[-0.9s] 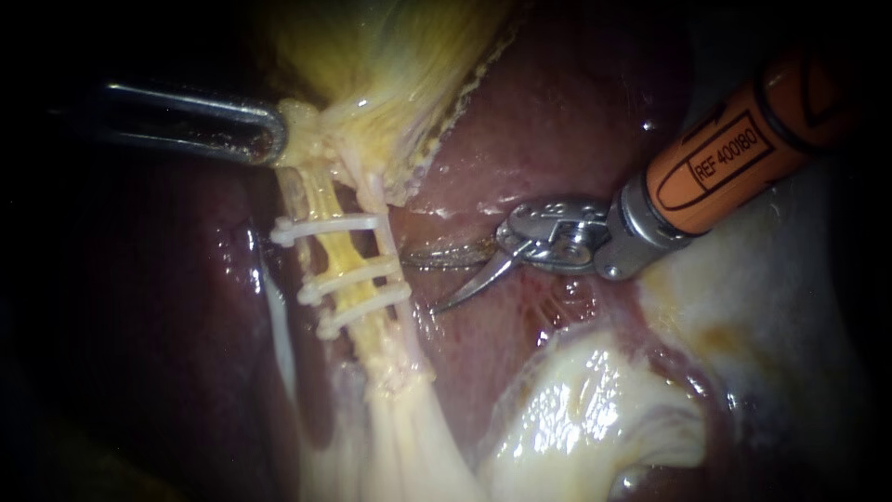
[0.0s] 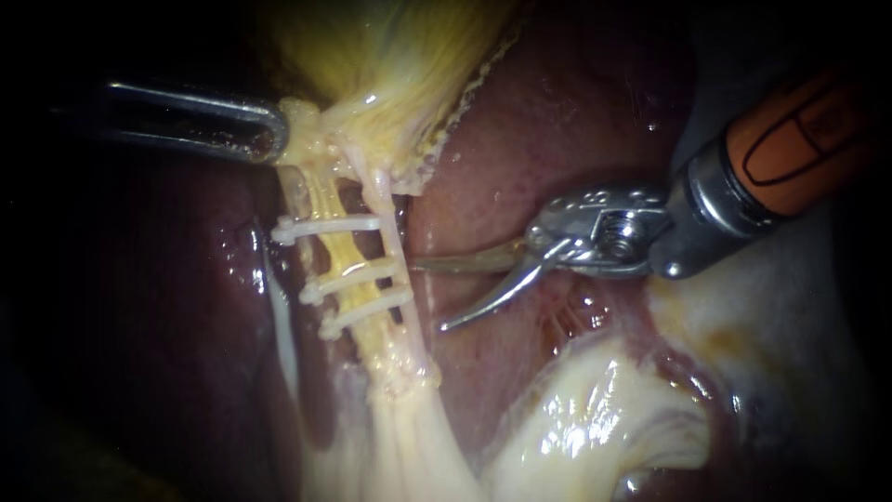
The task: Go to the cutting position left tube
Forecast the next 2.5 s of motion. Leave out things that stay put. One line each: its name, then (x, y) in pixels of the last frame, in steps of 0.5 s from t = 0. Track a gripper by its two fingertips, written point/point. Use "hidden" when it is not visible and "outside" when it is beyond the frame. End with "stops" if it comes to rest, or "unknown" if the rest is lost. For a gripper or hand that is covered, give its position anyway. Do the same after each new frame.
white surgical clip: (329, 227) (331, 226) (331, 226) (326, 229) (313, 234) (304, 238)
white surgical clip: (348, 280) (350, 279) (352, 279) (349, 284) (338, 293) (329, 298)
white surgical clip: (364, 311) (365, 310) (368, 309) (365, 312) (354, 320) (346, 325)
right gripper: (408, 265)/(440, 329) (380, 246)/(406, 303) (350, 235)/(368, 285) (311, 238)/(323, 287) (263, 250)/(277, 304) (234, 262)/(252, 319)

